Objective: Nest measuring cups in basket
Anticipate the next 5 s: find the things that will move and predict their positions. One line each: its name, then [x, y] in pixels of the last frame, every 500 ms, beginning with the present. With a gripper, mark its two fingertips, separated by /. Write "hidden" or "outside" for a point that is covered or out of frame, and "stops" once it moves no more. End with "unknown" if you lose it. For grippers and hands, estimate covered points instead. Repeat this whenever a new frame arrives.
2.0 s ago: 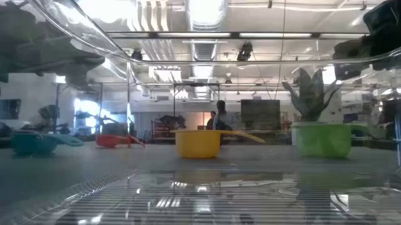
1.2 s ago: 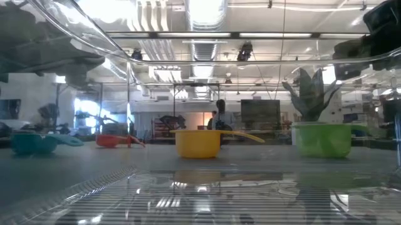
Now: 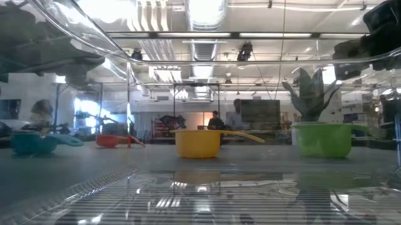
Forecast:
robot's right gripper: [338, 62]/[338, 62] [338, 62]/[338, 62] [338, 62]/[338, 62] [338, 62]/[338, 62] [338, 62]/[338, 62] [338, 62]/[338, 62] [338, 62]/[338, 62] [338, 62]/[338, 62] [338, 62]/[338, 62] [338, 61]/[338, 62] [335, 6]/[335, 6]

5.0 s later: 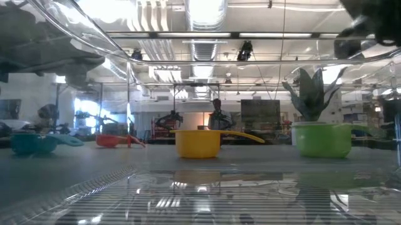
green measuring cup: [328, 139] [328, 139] [328, 139] [324, 139] [321, 139] [317, 139] [315, 139] [315, 139] [314, 137] [313, 123] [346, 77]
robot's right gripper: [335, 6]/[335, 6] [316, 21]/[316, 21] [342, 80]/[340, 81] [360, 105]/[348, 106] [371, 124]/[351, 124] [363, 126]/[342, 127] [353, 117]/[334, 121] [363, 153]/[343, 148] [348, 142]/[340, 141] [350, 121]/[344, 122] outside/[393, 80]

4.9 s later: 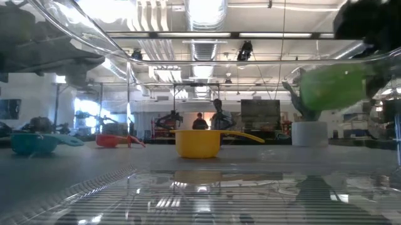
green measuring cup: [335, 87] [379, 49] hidden hidden hidden hidden hidden hidden hidden hidden hidden
robot's left gripper: [105, 61]/[105, 61] [105, 61]/[105, 61] [105, 61]/[105, 61] [105, 61]/[105, 61] [105, 61]/[105, 61] [105, 61]/[105, 61] [105, 61]/[105, 61] [105, 61]/[105, 61] [105, 52]/[105, 52] [107, 25]/[107, 25] [156, 39]/[156, 39]
robot's right gripper: [386, 81]/[375, 90] outside outside outside outside outside/[386, 41] [279, 48]/[273, 54] [297, 28]/[290, 40] outside/[321, 10] outside outside/[336, 11]

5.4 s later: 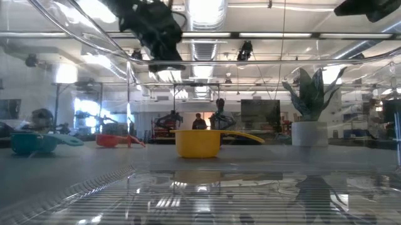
clear plastic basket: [207, 125] [207, 125] [207, 125] [207, 125] [207, 125] [216, 128] [224, 129] stops
robot's left gripper: [185, 70]/[185, 70] [194, 80]/[194, 80] [193, 102]/[193, 102] [199, 106]/[202, 103] [205, 102]/[208, 99] [209, 122]/[213, 121] [206, 127]/[209, 127] [198, 126]/[198, 123] [206, 128]/[202, 128] [203, 132]/[198, 134] [212, 122]/[208, 126]
robot's right gripper: outside/[339, 9] outside [285, 29]/[277, 42] [283, 34]/[277, 46] [283, 35]/[277, 46] [285, 41]/[279, 51] [287, 46]/[282, 56] stops

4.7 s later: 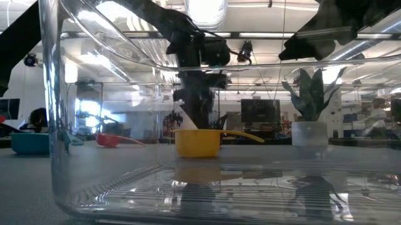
purple measuring cup: hidden hidden hidden [203, 124] [197, 94] [184, 90] [188, 81] [191, 71] [204, 54] [217, 37] [218, 34]
robot's left gripper: [206, 127]/[202, 129] [209, 129]/[205, 133] [203, 135]/[203, 135] [197, 118]/[197, 118] [188, 91]/[188, 91] [173, 86]/[173, 86] [173, 71]/[173, 71] [175, 65]/[175, 65] [183, 55]/[183, 55] [200, 29]/[200, 29] [196, 24]/[196, 24]
robot's right gripper: [287, 47]/[282, 57] [287, 47]/[282, 57] [286, 48]/[281, 57] [285, 43]/[280, 52] [287, 24]/[281, 33] [290, 9]/[283, 21] outside/[279, 12] outside/[275, 4] outside outside outside/[240, 11]

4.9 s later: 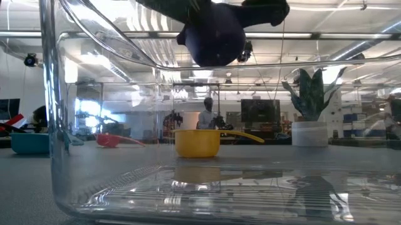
purple measuring cup: [219, 32] [213, 40] [212, 42] [212, 44] [214, 47] [238, 86] [275, 140] [281, 141] [287, 140] [297, 135] [309, 137]
robot's left gripper: [199, 25]/[199, 25] [193, 32]/[193, 32] [192, 35]/[192, 35] [192, 36]/[192, 36] [193, 38]/[191, 37] [193, 46]/[184, 41] [191, 49]/[182, 44] [177, 17]/[168, 9] outside outside outside
robot's right gripper: outside/[244, 6] [244, 14]/[236, 40] [245, 22]/[235, 49] [245, 37]/[241, 47] [248, 41]/[244, 49] [253, 53]/[251, 57] [270, 64]/[270, 64] [300, 83]/[298, 85] [301, 113]/[303, 119] [299, 139]/[300, 141] [293, 126]/[293, 126]

